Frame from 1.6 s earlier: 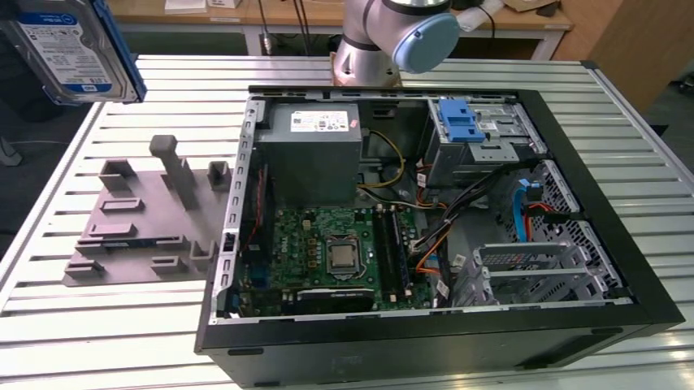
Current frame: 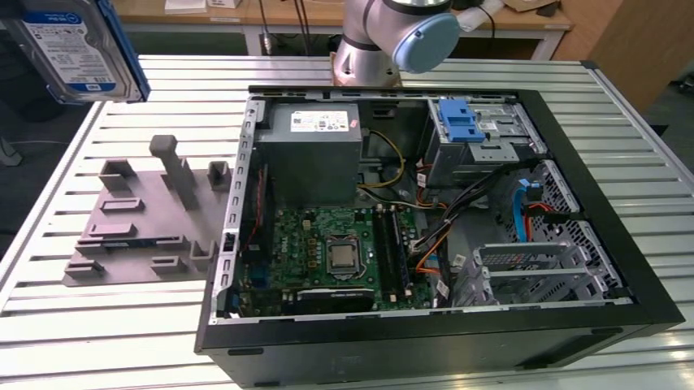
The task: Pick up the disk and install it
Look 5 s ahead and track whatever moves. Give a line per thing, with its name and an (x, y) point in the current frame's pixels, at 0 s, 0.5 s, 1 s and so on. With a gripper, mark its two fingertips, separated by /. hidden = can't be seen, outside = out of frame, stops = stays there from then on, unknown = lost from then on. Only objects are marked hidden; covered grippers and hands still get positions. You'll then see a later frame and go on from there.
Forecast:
hard disk in blue caddy: (75, 46) (72, 40) (70, 37) (71, 36) (77, 36) (84, 36) (89, 36) (94, 36) (96, 36) stops
black Robotiq gripper: (11, 17)/(16, 12) (7, 10)/(12, 6) (5, 7)/(10, 2) (6, 5)/(11, 1) (12, 5)/(17, 1) (20, 5)/(25, 1) (25, 5)/(31, 1) (30, 5)/(35, 1) (32, 5)/(37, 1) (34, 5)/(40, 1) (38, 5)/(44, 1)

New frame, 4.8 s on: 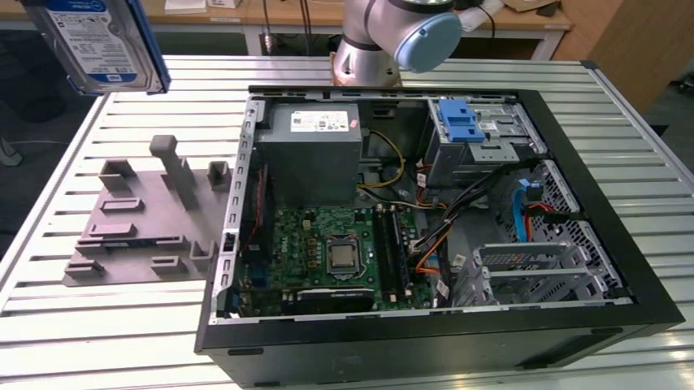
hard disk in blue caddy: (99, 36) (104, 36) (110, 36) (116, 36) (122, 36) (127, 36) (132, 36) (136, 36) (140, 39) (144, 45) (148, 51)
black Robotiq gripper: (36, 5)/(41, 1) (42, 5)/(48, 1) (49, 5)/(55, 1) (56, 5)/(62, 1) (63, 5)/(68, 1) (69, 6)/(75, 1) (74, 6)/(80, 1) (79, 6)/(85, 1) (84, 10)/(89, 4) (88, 16)/(93, 10) (92, 21)/(96, 15)

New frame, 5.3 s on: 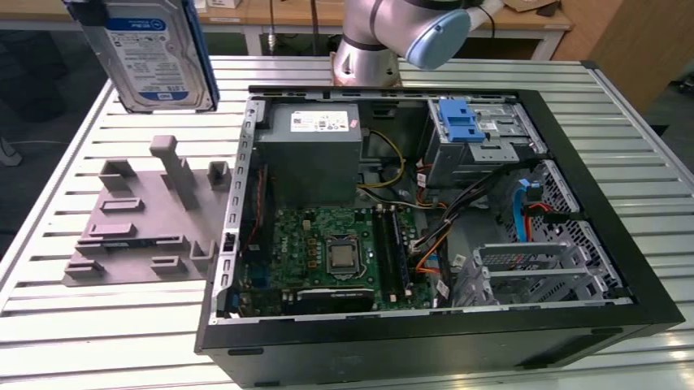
hard disk in blue caddy: (151, 54) (171, 55) (192, 56) (213, 57) (230, 59) (235, 65) (241, 71) (246, 78) (263, 81) (282, 83) (302, 84)
black Robotiq gripper: (94, 25)/(99, 18) (119, 26)/(123, 20) (144, 28)/(147, 21) (168, 29)/(171, 23) (187, 32)/(191, 25) (192, 40)/(195, 33) (197, 48)/(200, 40) (202, 56)/(205, 47) (219, 60)/(222, 51) (240, 62)/(242, 54) (263, 64)/(264, 55)

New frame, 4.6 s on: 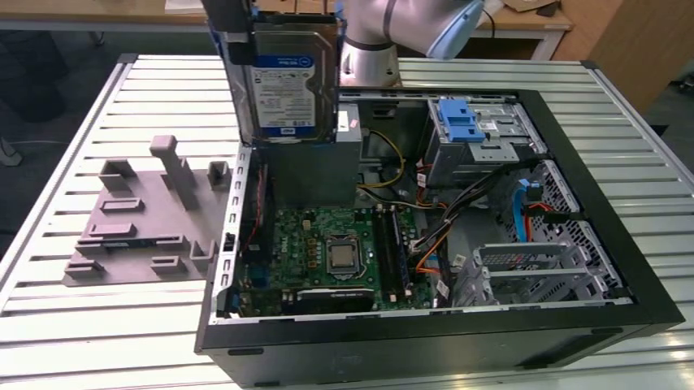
hard disk in blue caddy: (286, 83) (306, 84) (326, 86) (336, 90) (345, 95) (354, 100) (361, 104) (361, 104) (361, 104) (362, 113) (365, 125)
black Robotiq gripper: (244, 63)/(246, 54) (267, 64)/(269, 55) (291, 65)/(292, 56) (300, 70)/(301, 61) (310, 76)/(311, 67) (320, 81)/(320, 72) (327, 86)/(327, 76) (327, 86)/(327, 76) (327, 86)/(327, 76) (328, 95)/(328, 85) (330, 109)/(330, 98)

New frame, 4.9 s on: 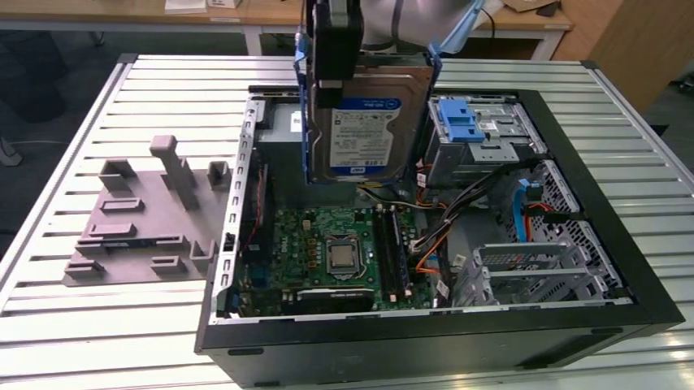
hard disk in blue caddy: (364, 122) (368, 135) (378, 142) (400, 142) (409, 148) (414, 157) (418, 168) (429, 174) (444, 180) (451, 191) (457, 203)
black Robotiq gripper: (330, 106)/(330, 95) (332, 119)/(332, 108) (343, 127)/(343, 115) (368, 128)/(368, 116) (375, 134)/(375, 122) (380, 144)/(379, 132) (383, 156)/(382, 144) (395, 164)/(394, 152) (410, 169)/(409, 157) (416, 182)/(415, 170) (423, 196)/(421, 183)

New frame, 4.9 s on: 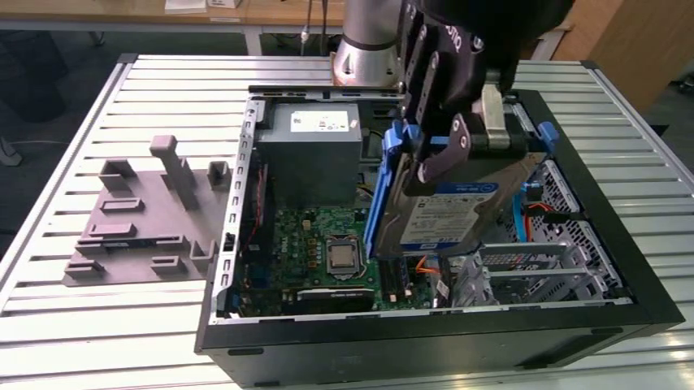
hard disk in blue caddy: (454, 202) (468, 206) (485, 209) (488, 209) (488, 209) (488, 209) (488, 209) (499, 215) (512, 218) (525, 217) (539, 216)
black Robotiq gripper: (420, 194)/(418, 181) (436, 201)/(434, 188) (452, 204)/(450, 191) (455, 205)/(453, 192) (455, 205)/(453, 192) (455, 205)/(453, 192) (455, 205)/(453, 192) (468, 212)/(465, 199) (482, 215)/(479, 202) (498, 215)/(494, 202) (513, 214)/(509, 201)

